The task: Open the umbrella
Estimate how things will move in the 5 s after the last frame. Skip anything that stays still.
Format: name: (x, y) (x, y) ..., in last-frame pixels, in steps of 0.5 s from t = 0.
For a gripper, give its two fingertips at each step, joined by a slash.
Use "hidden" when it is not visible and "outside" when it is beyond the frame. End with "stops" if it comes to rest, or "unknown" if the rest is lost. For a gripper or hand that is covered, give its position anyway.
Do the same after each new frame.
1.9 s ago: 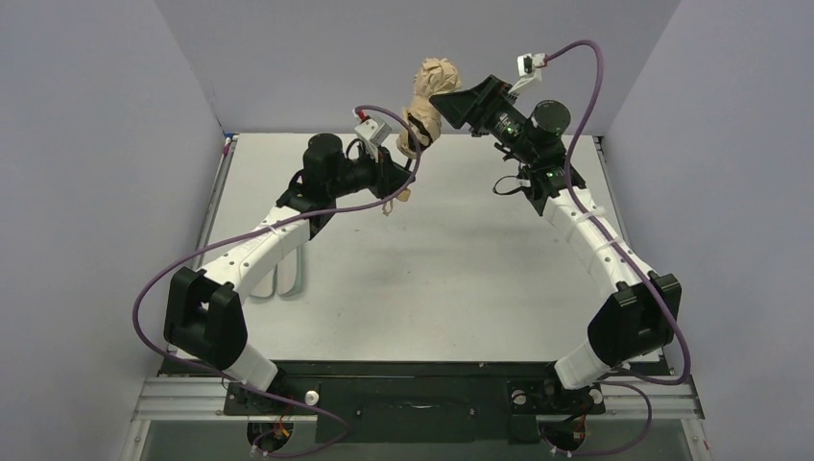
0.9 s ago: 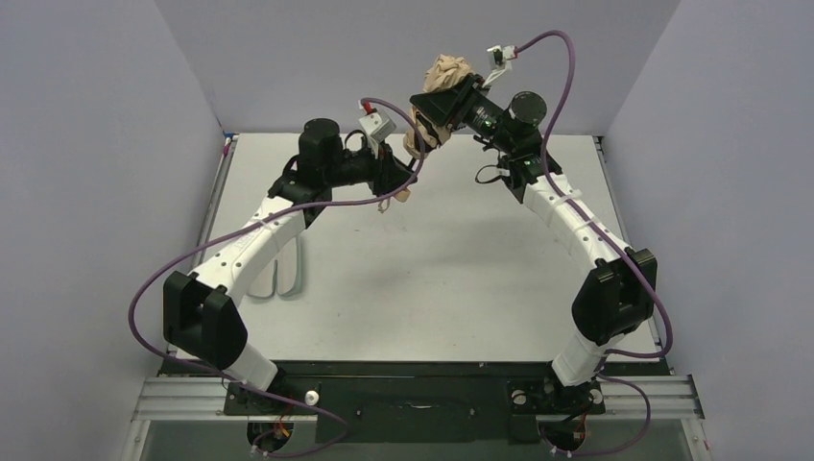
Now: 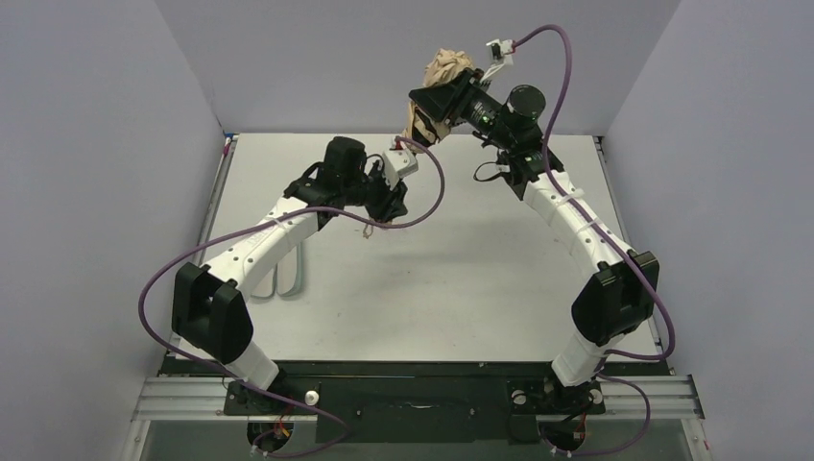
beige folding umbrella: (424, 118) (432, 116) (437, 117) (439, 117) (440, 119) (435, 131) (426, 140) (428, 142) (422, 151) (418, 152) (417, 145)
robot's left gripper: (402, 201)/(407, 210) (392, 226)/(396, 233) (387, 230)/(389, 235) (386, 230)/(388, 235) (385, 219)/(394, 234) (400, 143)/(422, 166) (425, 143)/(428, 145) (423, 149)/(423, 149) (422, 158)/(422, 158) (385, 142)/(401, 162) (423, 159)/(423, 165)
robot's right gripper: (410, 93)/(416, 93) (424, 79)/(429, 80) (431, 79)/(436, 80) (433, 80)/(438, 82) (438, 75)/(442, 76) (425, 98)/(430, 98) (413, 108)/(417, 106) (429, 98)/(438, 97) (438, 102)/(441, 102) (429, 100)/(431, 98) (413, 104)/(412, 97)

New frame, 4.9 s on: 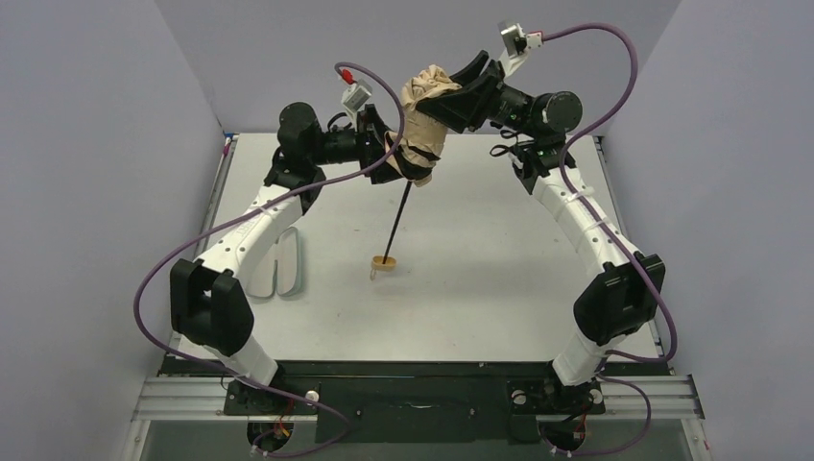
beige folding umbrella: (416, 146) (421, 141) (419, 149) (416, 154) (412, 154) (413, 157) (412, 159) (411, 161) stops
robot's left gripper: (418, 153)/(421, 167) (422, 150)/(422, 151) (416, 156)/(416, 156) (415, 164)/(415, 164) (409, 166)/(409, 166) (408, 168)/(409, 168) (409, 164)/(409, 164) (382, 147)/(399, 162) (389, 126)/(400, 139) (411, 137)/(417, 145) (419, 146)/(419, 146)
robot's right gripper: (413, 105)/(413, 98) (422, 95)/(424, 81) (429, 110)/(441, 102) (423, 122)/(429, 119) (423, 111)/(430, 109) (423, 110)/(435, 109) (428, 109)/(439, 109) (431, 107)/(435, 107) (418, 123)/(423, 121) stops

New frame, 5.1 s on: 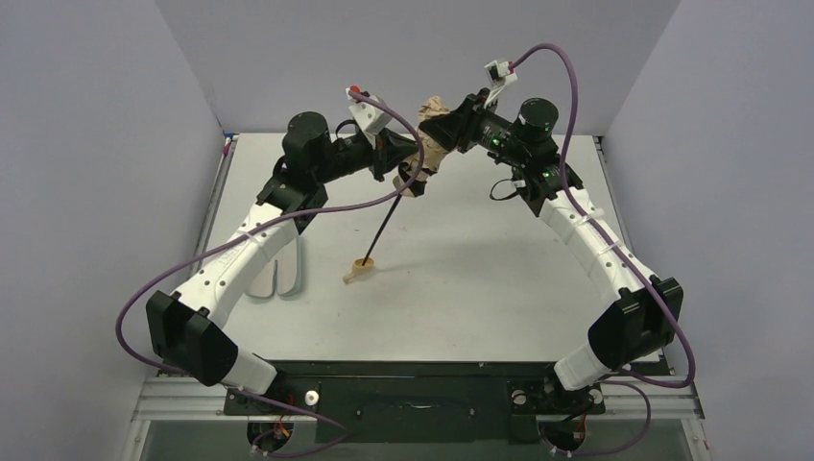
beige folding umbrella: (412, 167) (415, 167) (413, 161) (414, 148) (422, 142) (426, 137) (420, 129) (425, 119) (427, 113) stops
robot's left gripper: (419, 146)/(419, 146) (426, 146)/(426, 146) (441, 165)/(441, 165) (447, 183)/(450, 200) (340, 126)/(362, 142) (383, 160)/(398, 186) (407, 170)/(408, 172) (401, 174)/(404, 177) (406, 186)/(408, 188) (396, 213)/(398, 217) (397, 212)/(397, 212)
robot's right gripper: (419, 124)/(425, 122) (427, 119)/(432, 118) (428, 112)/(433, 113) (432, 102)/(437, 104) (434, 105)/(439, 103) (422, 103)/(426, 95) (425, 86)/(426, 80) (428, 69)/(429, 66) (426, 66)/(427, 63) stops

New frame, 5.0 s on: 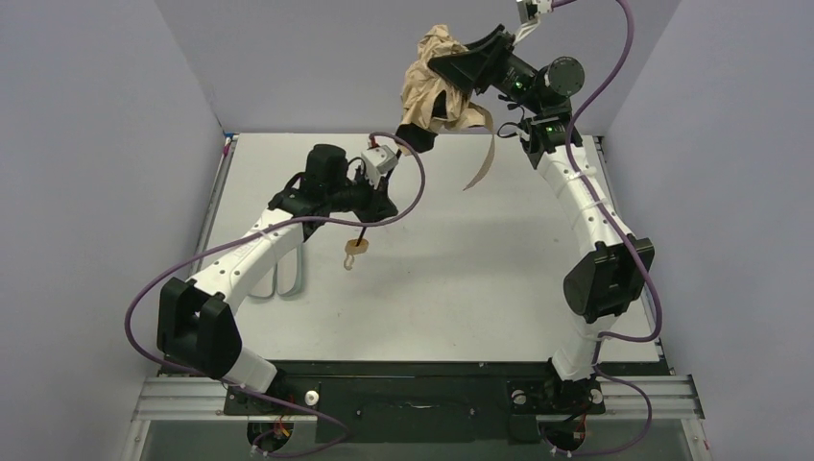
beige folding umbrella: (427, 108) (407, 85) (386, 61) (323, 27) (354, 29) (393, 16) (434, 34) (429, 48) (369, 18) (344, 14) (386, 14)
robot's left gripper: (397, 209)/(397, 209) (379, 181)/(379, 181) (379, 139)/(379, 139) (387, 112)/(387, 112) (405, 110)/(405, 110) (390, 92)/(390, 93) (372, 94)/(372, 94) (378, 108)/(378, 108) (395, 116)/(395, 116) (373, 82)/(373, 82) (424, 110)/(425, 110)
robot's right gripper: (427, 61)/(431, 56) (482, 56)/(495, 61) (489, 94)/(506, 98) (496, 122)/(514, 127) (493, 136)/(511, 140) (483, 151)/(503, 150) (483, 157)/(504, 154) (483, 169)/(505, 166) (479, 171)/(501, 164) (468, 127)/(495, 120) (432, 88)/(444, 83)

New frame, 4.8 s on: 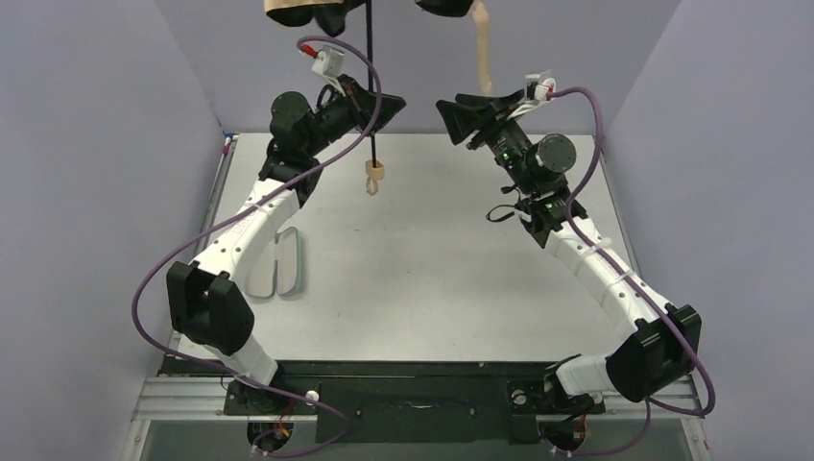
beige folding umbrella: (376, 10) (406, 23) (425, 25) (429, 21) (447, 48) (440, 46) (433, 44) (434, 45) (427, 49) (420, 51) (420, 51)
robot's left gripper: (405, 99)/(405, 99) (434, 110)/(434, 110) (439, 111)/(439, 111) (438, 122)/(438, 122) (444, 153)/(444, 153) (444, 154)/(444, 154) (441, 144)/(441, 144) (441, 147)/(441, 147) (434, 152)/(434, 152) (428, 155)/(429, 155) (425, 157)/(425, 157)
robot's right gripper: (440, 101)/(453, 97) (438, 48)/(449, 43) (418, 29)/(428, 24) (412, 38)/(421, 34) (422, 47)/(425, 47) (423, 43)/(424, 44) (413, 31)/(414, 31) (417, 28)/(419, 28) (406, 34)/(408, 34) (399, 38)/(401, 38) (393, 41)/(395, 41)

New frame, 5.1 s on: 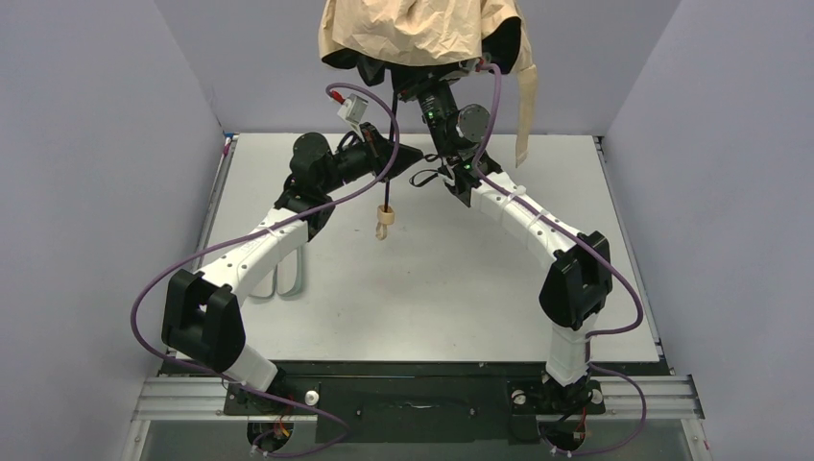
beige folding umbrella: (420, 51) (416, 45) (426, 43) (448, 43) (465, 48) (486, 65) (487, 71) stops
robot's left gripper: (425, 157)/(425, 157) (423, 158)/(423, 158) (427, 164)/(427, 164) (430, 163)/(430, 163) (443, 189)/(443, 189) (446, 179)/(446, 179) (444, 175)/(444, 175) (444, 174)/(444, 174) (443, 171)/(443, 171) (442, 172)/(442, 172) (441, 178)/(441, 178)
robot's right gripper: (393, 41)/(395, 41) (393, 36)/(398, 36) (412, 22)/(418, 22) (429, 10)/(435, 10) (485, 10)/(503, 14) (456, 51)/(479, 52) (446, 74)/(455, 75) (450, 74)/(454, 75) (448, 60)/(449, 61) (444, 59)/(445, 60) (447, 71)/(448, 72)

